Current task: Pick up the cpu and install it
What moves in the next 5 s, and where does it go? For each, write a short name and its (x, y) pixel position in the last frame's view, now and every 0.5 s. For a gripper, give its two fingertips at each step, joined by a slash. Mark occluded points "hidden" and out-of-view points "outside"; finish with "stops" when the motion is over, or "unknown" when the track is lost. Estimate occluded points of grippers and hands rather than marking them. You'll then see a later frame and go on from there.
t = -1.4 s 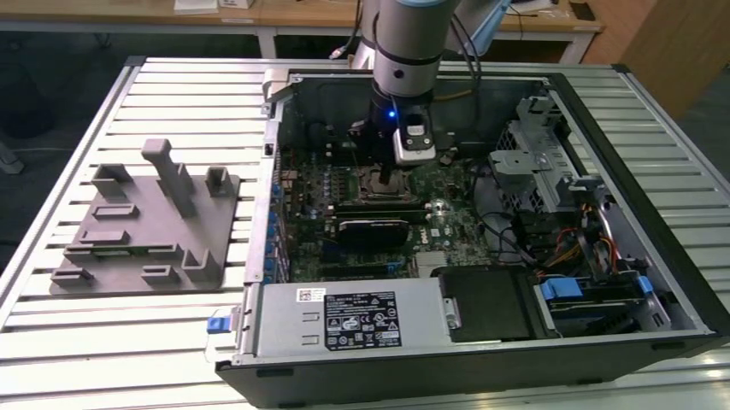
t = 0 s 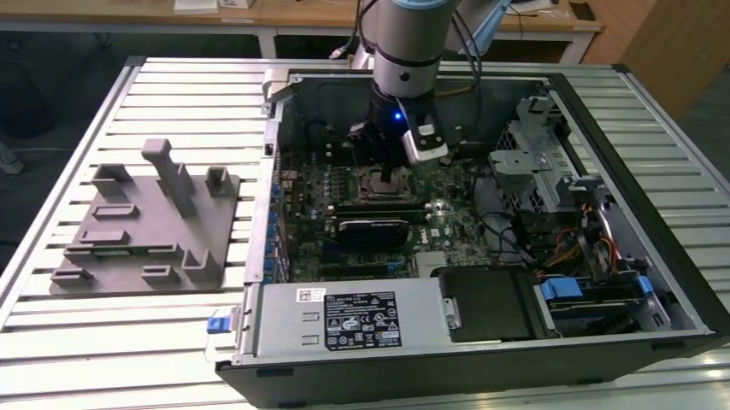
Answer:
gripper: (385, 184)/(385, 184) (386, 183)/(385, 183) (387, 183)/(387, 183) (386, 184)/(385, 184) (383, 185)/(382, 185) (379, 186)/(378, 186) (374, 186)/(374, 186) (369, 187)/(369, 187) stops

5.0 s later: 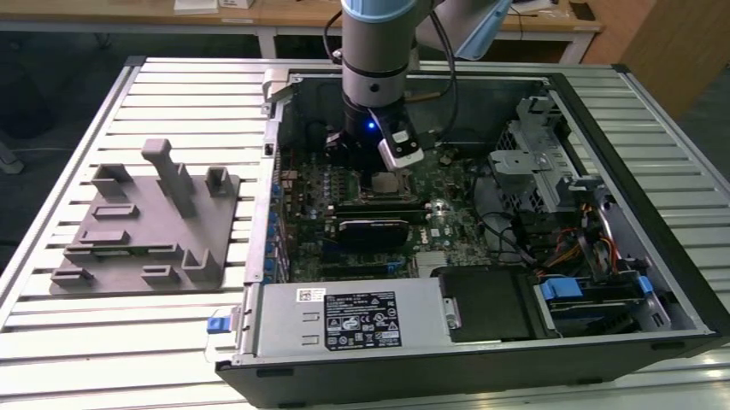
gripper: (366, 189)/(366, 189) (366, 189)/(366, 189) (365, 189)/(365, 189) (364, 189)/(364, 189) (364, 187)/(364, 187) (365, 184)/(364, 184) (365, 184)/(365, 184) (375, 183)/(375, 183) (387, 183)/(386, 183) (388, 181)/(387, 181) (389, 176)/(388, 176)

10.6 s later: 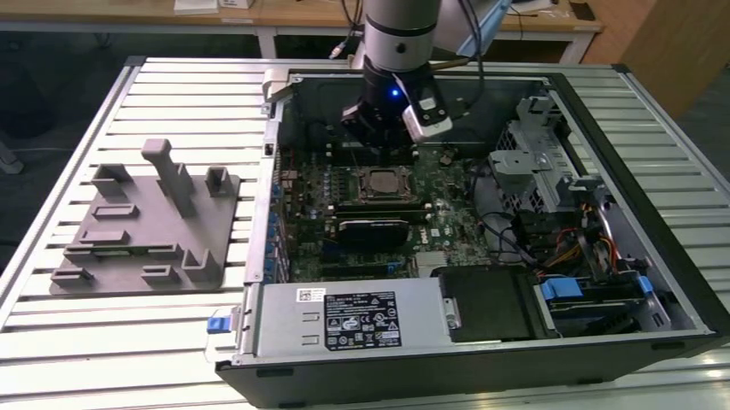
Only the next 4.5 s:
gripper: (383, 169)/(382, 169) (380, 169)/(380, 169) (377, 169)/(377, 169) (371, 170)/(371, 170) (364, 170)/(364, 170) (360, 170)/(359, 170) (355, 170)/(354, 170) (349, 169)/(349, 169) (345, 165)/(344, 165) (342, 159)/(341, 159)

